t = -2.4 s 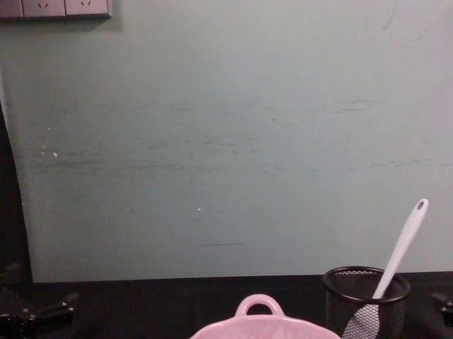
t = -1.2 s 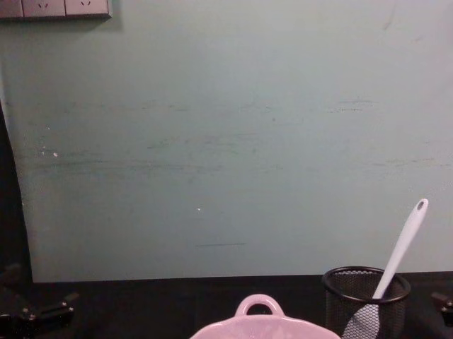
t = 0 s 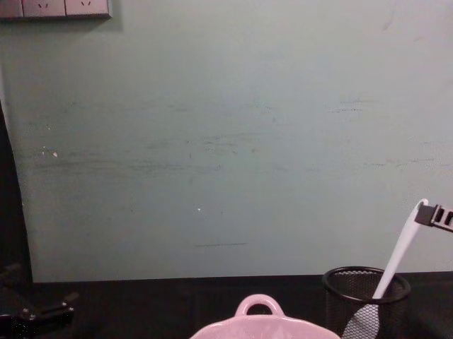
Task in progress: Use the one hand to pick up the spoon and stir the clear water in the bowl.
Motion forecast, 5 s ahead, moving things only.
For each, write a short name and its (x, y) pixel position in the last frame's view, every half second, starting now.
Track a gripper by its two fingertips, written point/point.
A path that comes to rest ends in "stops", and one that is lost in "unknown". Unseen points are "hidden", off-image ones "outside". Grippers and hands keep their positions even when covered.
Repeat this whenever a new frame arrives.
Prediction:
white silicone spatula: (385, 279) (385, 279) (385, 279) (385, 279) (385, 278) (386, 278) (367, 220) (348, 163) (300, 211) (274, 270) (279, 300)
robot's right gripper: (421, 214)/outside (394, 220)/(438, 241) (377, 213)/(421, 230) (379, 213)/(418, 228) (389, 217)/(408, 225) (398, 220)/(404, 223) (397, 169)/(403, 171) (365, 84)/(371, 84) (264, 123)/(269, 122) (261, 195)/(265, 192) (274, 222)/(278, 218)

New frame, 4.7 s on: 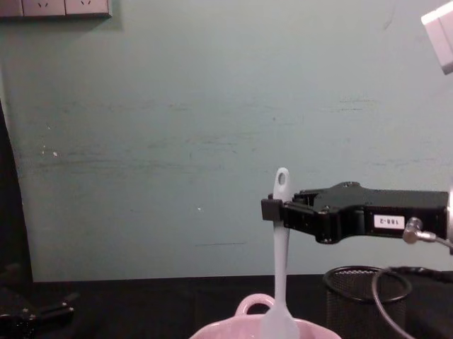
white silicone spatula: (280, 284) (279, 310) (230, 314) (255, 295) (267, 295) (260, 321) (234, 307) (252, 285) (292, 290) (264, 310) (218, 298)
robot's right gripper: (267, 206)/(271, 203) (265, 230)/(269, 226) (220, 238)/(226, 234) (221, 220)/(227, 216) (265, 218)/(271, 214) (244, 246)/(250, 242) (201, 237)/(207, 235) (236, 214)/(242, 211) (274, 215)/(280, 212) (245, 230)/(251, 227) (202, 224)/(209, 221)

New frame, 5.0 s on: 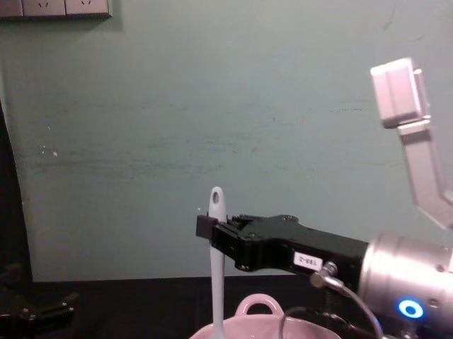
white silicone spatula: (218, 298) (258, 276) (283, 288) (268, 306) (233, 304) (241, 292) (285, 285) (277, 314) (269, 302) (261, 290) (254, 283)
robot's right gripper: (202, 224)/(209, 221) (241, 203)/(248, 201) (275, 210)/(281, 207) (246, 233)/(252, 230) (205, 231)/(212, 228) (221, 215)/(228, 213) (265, 212)/(271, 209) (252, 235)/(258, 232) (201, 234)/(207, 231) (200, 218)/(207, 215) (240, 207)/(247, 203)

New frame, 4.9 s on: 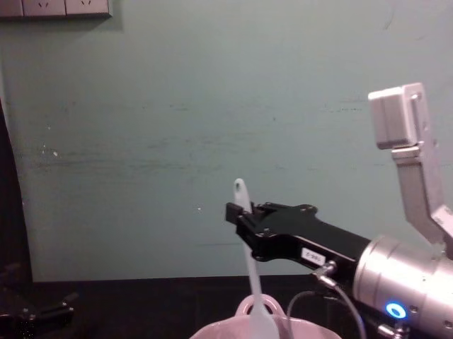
white silicone spatula: (255, 280) (250, 296) (246, 311) (217, 301) (241, 278) (253, 290) (258, 311) (220, 302) (246, 285) (282, 288) (310, 301)
robot's right gripper: (229, 210)/(236, 207) (266, 212)/(272, 209) (224, 233)/(230, 230) (190, 228)/(197, 225) (218, 205)/(225, 202) (258, 205)/(265, 202) (233, 232)/(240, 229) (200, 224)/(207, 222) (223, 215)/(230, 213) (258, 215)/(265, 212) (296, 229)/(302, 225)

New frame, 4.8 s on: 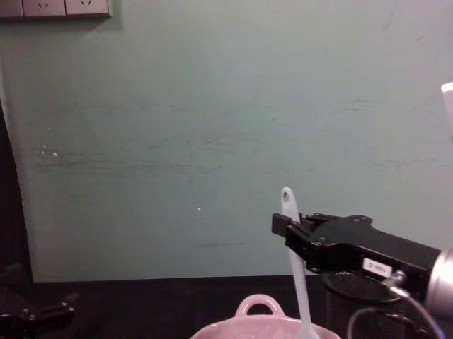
white silicone spatula: (302, 296) (322, 309) (325, 307) (314, 254) (342, 251) (370, 248) (399, 246) (394, 276) (395, 285) (395, 286) (389, 287)
robot's right gripper: (279, 222)/(285, 219) (312, 237)/(318, 234) (322, 237)/(327, 233) (319, 178)/(325, 177) (385, 125)/(391, 128) (426, 137)/(432, 141) (426, 186)/(432, 191) (422, 217)/(429, 221) (421, 227)/(428, 231) (422, 226)/(428, 230) (415, 222)/(431, 233)

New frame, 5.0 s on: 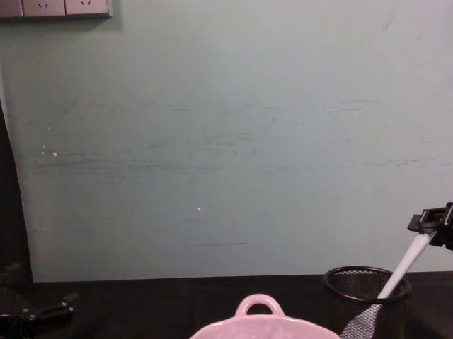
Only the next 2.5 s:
robot's right gripper: (415, 222)/(431, 233) (402, 207)/(440, 230) (410, 176)/outside outside outside outside

